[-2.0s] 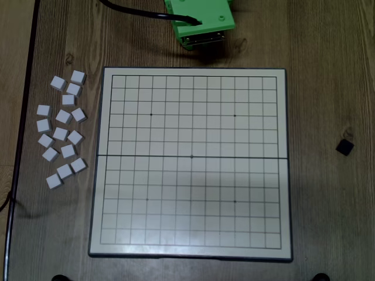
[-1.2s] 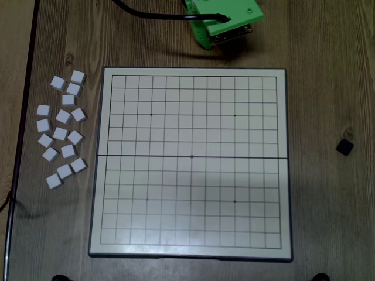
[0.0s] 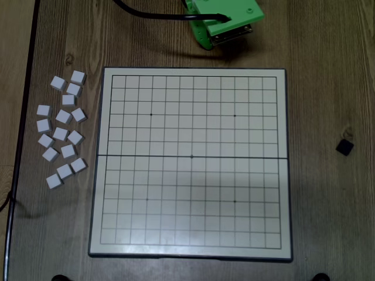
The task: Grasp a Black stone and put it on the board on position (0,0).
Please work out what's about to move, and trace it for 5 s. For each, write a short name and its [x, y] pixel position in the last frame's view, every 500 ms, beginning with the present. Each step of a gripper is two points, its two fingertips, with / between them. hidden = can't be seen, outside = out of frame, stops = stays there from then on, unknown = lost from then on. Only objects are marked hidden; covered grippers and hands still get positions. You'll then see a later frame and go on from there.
gripper: [219, 43]/[219, 43] [219, 43]/[219, 43] [223, 38]/[223, 38] [239, 28]/[239, 28] [268, 26]/[268, 26] [303, 53]/[303, 53] [303, 64]/[303, 64] [321, 99]/[321, 99] [338, 100]/[338, 100] [341, 107]/[341, 107] [343, 107]/[343, 107]

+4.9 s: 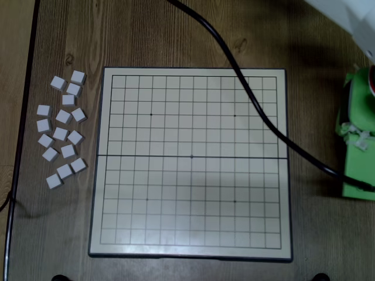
gripper: [344, 107]/[344, 107] [344, 108]/[344, 108] [350, 110]/[349, 113] [345, 110]/[343, 115] [341, 118]/[339, 122] [341, 118]/[339, 122] [339, 117]/[336, 122] [342, 124]/[340, 128] [338, 121]/[338, 122] [335, 106]/[335, 107] [337, 88]/[337, 89]

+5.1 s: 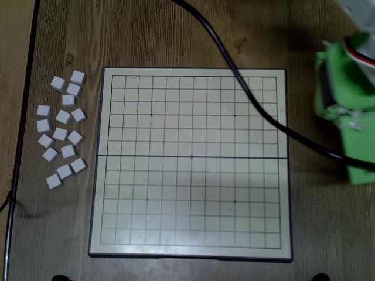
gripper: [325, 85]/[326, 86] [255, 74]/[255, 76] [216, 67]/[216, 68] [209, 83]/[208, 84] [201, 103]/[201, 105] [202, 131]/[202, 132] [203, 135]/[203, 136] [203, 135]/[203, 136] [199, 138]/[199, 139] [200, 135]/[200, 136] [200, 134]/[200, 135]

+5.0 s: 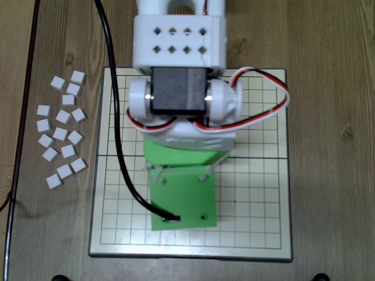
gripper: [200, 134]/[200, 135] [206, 134]/[206, 135] [204, 136]/[204, 137] [203, 135]/[203, 136] [203, 137]/[203, 139] [203, 135]/[203, 136] [203, 135]/[203, 137] [202, 135]/[201, 146] [204, 124]/[203, 136] [204, 126]/[203, 138] [204, 129]/[203, 140]

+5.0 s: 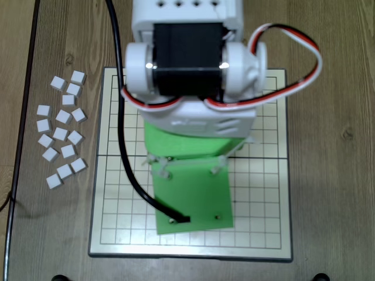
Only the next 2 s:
gripper: [204, 129]/[203, 140] [204, 116]/[204, 119] [204, 75]/[204, 76] [206, 33]/[206, 34] [206, 42]/[206, 42]

